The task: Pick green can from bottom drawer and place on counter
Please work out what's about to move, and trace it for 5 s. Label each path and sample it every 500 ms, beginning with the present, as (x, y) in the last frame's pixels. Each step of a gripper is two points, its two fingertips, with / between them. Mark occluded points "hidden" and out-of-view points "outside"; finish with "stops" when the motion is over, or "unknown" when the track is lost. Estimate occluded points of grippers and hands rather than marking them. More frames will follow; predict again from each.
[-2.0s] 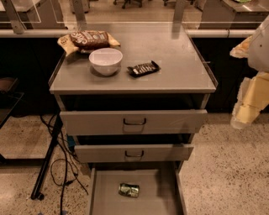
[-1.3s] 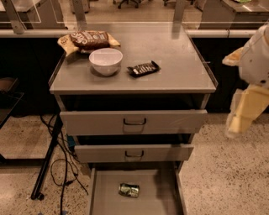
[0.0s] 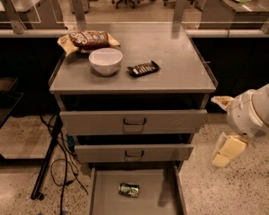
robot gripper: (211, 99)/(214, 165) (199, 114)/(204, 171) (192, 126)/(196, 178) (192, 129)/(196, 181) (190, 136)/(192, 189) (187, 147)/(185, 199) (183, 153)/(178, 202) (177, 156)/(172, 204) (168, 160)/(162, 204) (158, 164)/(152, 205) (153, 169)/(146, 207)

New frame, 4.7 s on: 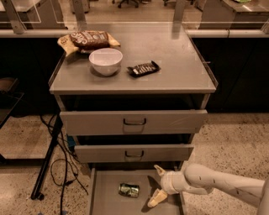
robot gripper: (155, 166)/(149, 206) (153, 170)/(145, 208) (150, 174)/(142, 211) (149, 176)/(138, 211) (146, 177)/(135, 211) (143, 177)/(132, 210) (140, 176)/(129, 207) (136, 176)/(127, 203) (133, 180)/(127, 198) (132, 182)/(127, 194) (132, 183)/(127, 194)

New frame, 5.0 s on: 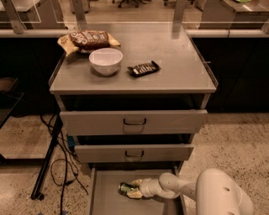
green can: (128, 190) (130, 188) (133, 186) (136, 184) (137, 184) (136, 187) (138, 191) (141, 190) (143, 185) (147, 175) (154, 157)
robot gripper: (132, 183)/(127, 194) (133, 181)/(129, 192) (135, 179)/(131, 190) (138, 177)/(135, 189) (139, 176)/(136, 189) (138, 180)/(136, 192) (140, 184)/(137, 197) (143, 184)/(140, 198) (143, 180)/(141, 193) (146, 170)/(144, 181) (152, 152)/(151, 162)

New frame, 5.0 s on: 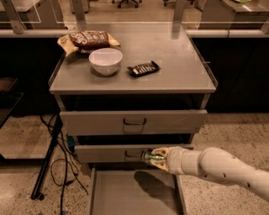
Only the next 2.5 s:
green can: (154, 157) (146, 188) (145, 199) stops
robot gripper: (152, 152)/(151, 162) (155, 148)/(155, 152) (156, 147)/(156, 149) (158, 143)/(156, 153) (161, 131)/(157, 166) (164, 124)/(158, 175)

